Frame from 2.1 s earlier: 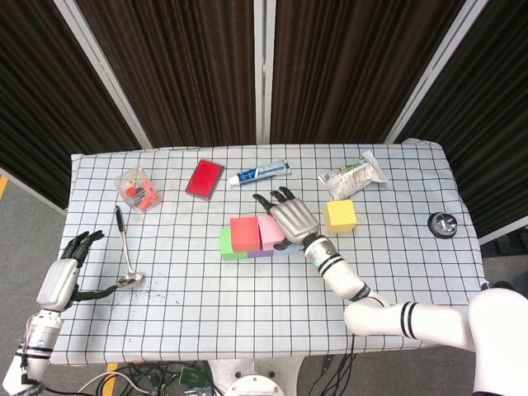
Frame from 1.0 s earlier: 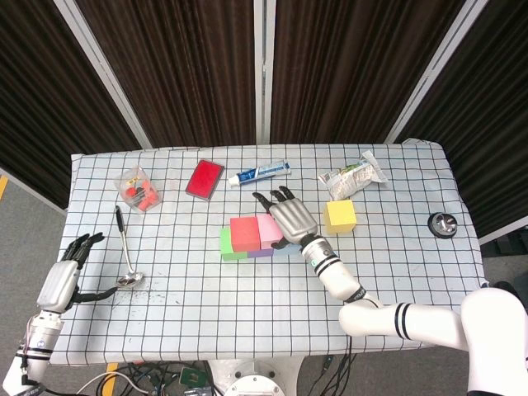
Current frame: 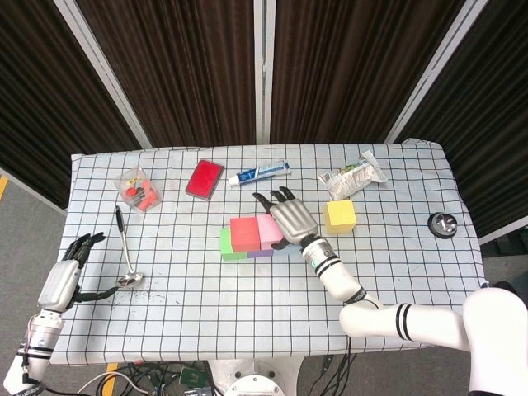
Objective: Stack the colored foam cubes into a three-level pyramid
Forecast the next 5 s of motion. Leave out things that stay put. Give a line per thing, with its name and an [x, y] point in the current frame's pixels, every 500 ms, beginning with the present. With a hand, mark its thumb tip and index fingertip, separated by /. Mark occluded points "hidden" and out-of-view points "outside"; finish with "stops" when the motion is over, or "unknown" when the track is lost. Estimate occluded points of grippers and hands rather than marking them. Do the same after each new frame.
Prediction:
right robot hand: [271, 246]/[253, 195] [271, 246]/[253, 194] [271, 247]/[252, 195] [269, 248]/[249, 196] [257, 248]/[239, 194] [251, 247]/[233, 194] stops

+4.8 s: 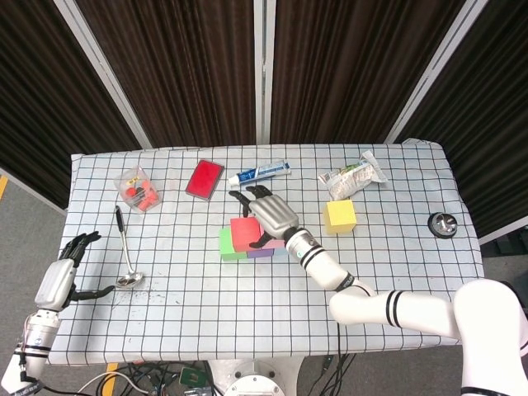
right robot hand: [249, 245]/[229, 192] [250, 245]/[230, 193] [252, 247]/[230, 196] [261, 241]/[241, 185] [298, 233]/[282, 180] [317, 231]/[302, 181] [310, 235]/[294, 188] [303, 234]/[287, 187] [297, 233]/[280, 187] [295, 233]/[278, 186] [295, 230]/[280, 184]

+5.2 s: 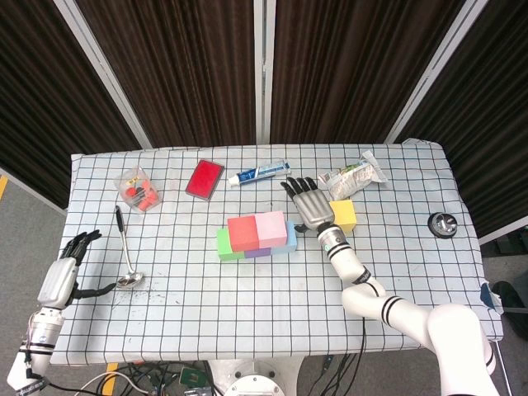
yellow foam cube: [339, 216] [339, 216] [339, 216] [339, 216] [339, 216] [339, 216] [338, 216] [329, 200] [280, 212] [267, 219] [261, 223]
right robot hand: [295, 228]/[280, 183] [292, 229]/[276, 184] [299, 224]/[286, 177] [340, 221]/[328, 167] [353, 232]/[340, 181] [346, 235]/[332, 187] [340, 229]/[328, 181] [332, 217]/[317, 161] [287, 227]/[257, 170] [273, 233]/[245, 178] [267, 237]/[238, 182]

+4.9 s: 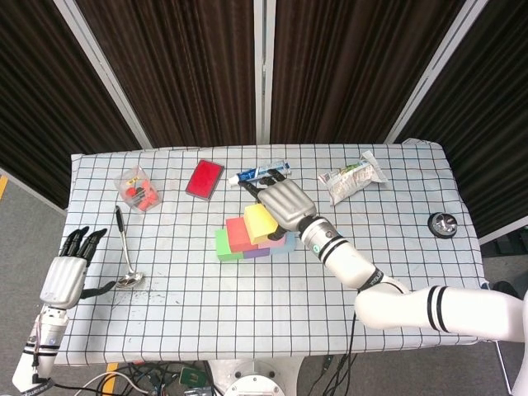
yellow foam cube: [262, 223] [257, 222] [253, 223] stops
right robot hand: [268, 237]/[239, 182] [262, 236]/[233, 181] [258, 236]/[228, 182] [257, 235]/[227, 182] stops

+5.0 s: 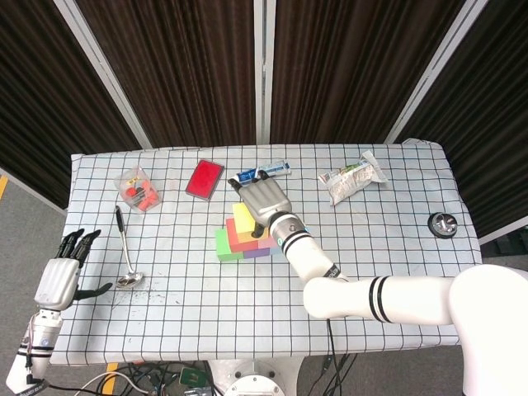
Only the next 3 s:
left robot hand: [112, 284]/[101, 230] [111, 284]/[100, 229] [111, 283]/[100, 229] [111, 282]/[99, 229] [111, 282]/[99, 229] [107, 279]/[92, 225] [97, 288]/[79, 234]
right robot hand: [252, 235]/[229, 180] [252, 235]/[229, 180] [252, 236]/[229, 181] [253, 238]/[229, 183] [255, 238]/[229, 183] [328, 230]/[309, 168] [425, 276]/[434, 217]

